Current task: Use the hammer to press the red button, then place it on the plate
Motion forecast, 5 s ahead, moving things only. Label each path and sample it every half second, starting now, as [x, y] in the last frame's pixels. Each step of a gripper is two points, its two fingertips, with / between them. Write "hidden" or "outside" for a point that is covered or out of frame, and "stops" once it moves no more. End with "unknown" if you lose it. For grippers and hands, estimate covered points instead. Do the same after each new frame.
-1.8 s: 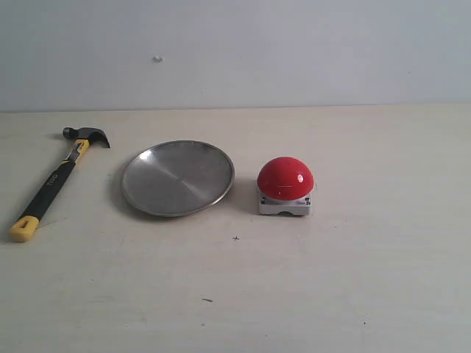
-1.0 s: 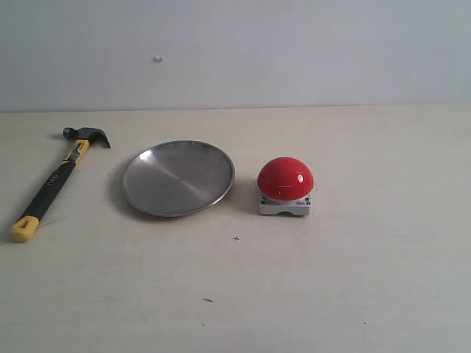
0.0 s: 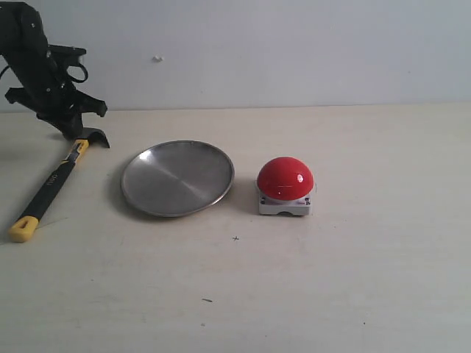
black and yellow claw hammer: [57, 178] [57, 178] [57, 178] [57, 178] [56, 177] [55, 176] [56, 169] [65, 153] [72, 142] [66, 128] [87, 128]
robot's left gripper: [70, 130]/[79, 132] [68, 138]/[81, 140] [64, 142]/[89, 144] [65, 149]/[90, 151] [68, 159]/[88, 161] [70, 159]/[86, 160] [69, 146]/[85, 148] [83, 131]/[98, 130] [110, 105]/[125, 106] [86, 91]/[104, 92] [73, 99]/[95, 101]

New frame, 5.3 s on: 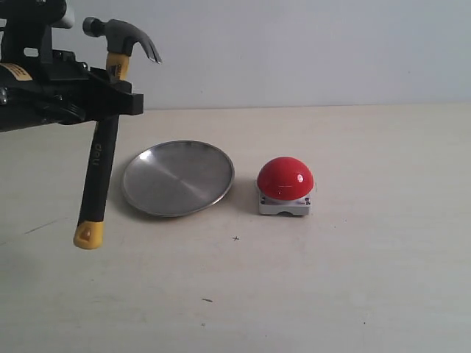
black and yellow claw hammer: [105, 131] [111, 130] [112, 129] [113, 128] [113, 128] [114, 129] [121, 130] [121, 130] [134, 131] [157, 132] [179, 133]
robot's left gripper: [111, 87]/[133, 90] [113, 86]/[135, 87] [113, 86]/[135, 85] [113, 84]/[134, 84] [113, 84]/[134, 84] [115, 85]/[137, 84] [122, 86]/[144, 86] [122, 86]/[144, 86] [128, 88]/[150, 88] [117, 74]/[168, 73] [59, 52]/[131, 55]
robot's right gripper: outside outside [337, 74]/[337, 74] [188, 169]/[196, 167] [99, 187]/[139, 170] [104, 178]/[149, 166] [85, 162]/[129, 150] [91, 167]/[128, 158] [97, 161]/[129, 155] [114, 164]/[129, 162] [141, 151]/[156, 153]

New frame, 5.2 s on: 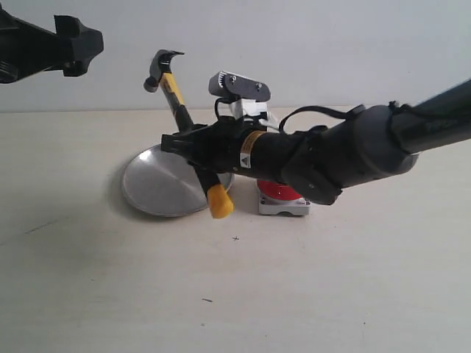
black and yellow claw hammer: [188, 133] [271, 108] [326, 103] [335, 136] [340, 168] [342, 193] [370, 174] [388, 106] [386, 113] [364, 166] [319, 229]
robot's left gripper: [32, 42]/[106, 43] [12, 30]/[78, 36] outside outside outside outside stops
robot's right gripper: [168, 141]/[183, 143] [224, 71]/[242, 69] [303, 118]/[324, 114] [307, 139]/[327, 134] [331, 162]/[350, 160] [317, 196]/[335, 194] [340, 177]/[359, 176] [343, 129]/[363, 129] [369, 110]/[391, 109] [336, 171]/[355, 168] [296, 229]/[313, 224]

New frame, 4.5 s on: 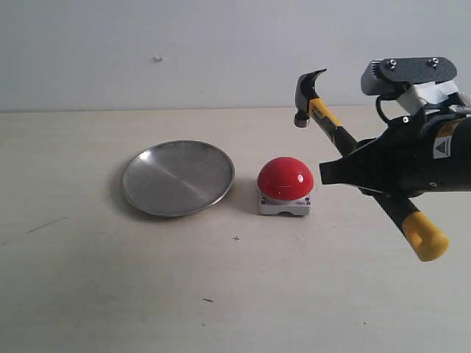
black and yellow claw hammer: [364, 166] [319, 229] [338, 126] [345, 115] [259, 129] [205, 125] [170, 93] [174, 144] [177, 164] [186, 169] [187, 168]
robot's right gripper: [336, 171]/[355, 168] [296, 229]/[313, 224] [307, 128]/[326, 126] [312, 120]/[332, 117] [239, 134]/[257, 134] [187, 129]/[205, 132] [135, 77]/[150, 88] [154, 140]/[165, 151] [159, 158]/[167, 170] [166, 168]/[176, 179] [175, 161]/[187, 169]

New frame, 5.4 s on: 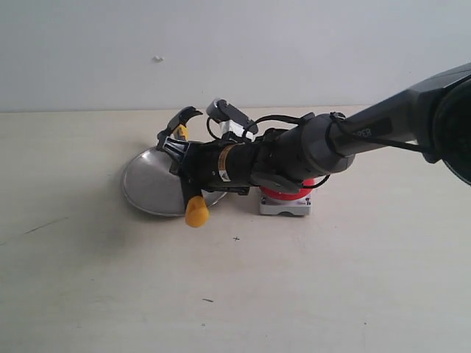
black and yellow claw hammer: [188, 166] [191, 171] [188, 183] stops
robot's right gripper: [171, 167]/[183, 174] [173, 169]/[189, 177] [174, 169]/[200, 176] [183, 108]/[197, 112] [202, 112]/[203, 112] [302, 179]/[302, 179] [362, 156]/[362, 156] outside outside outside outside

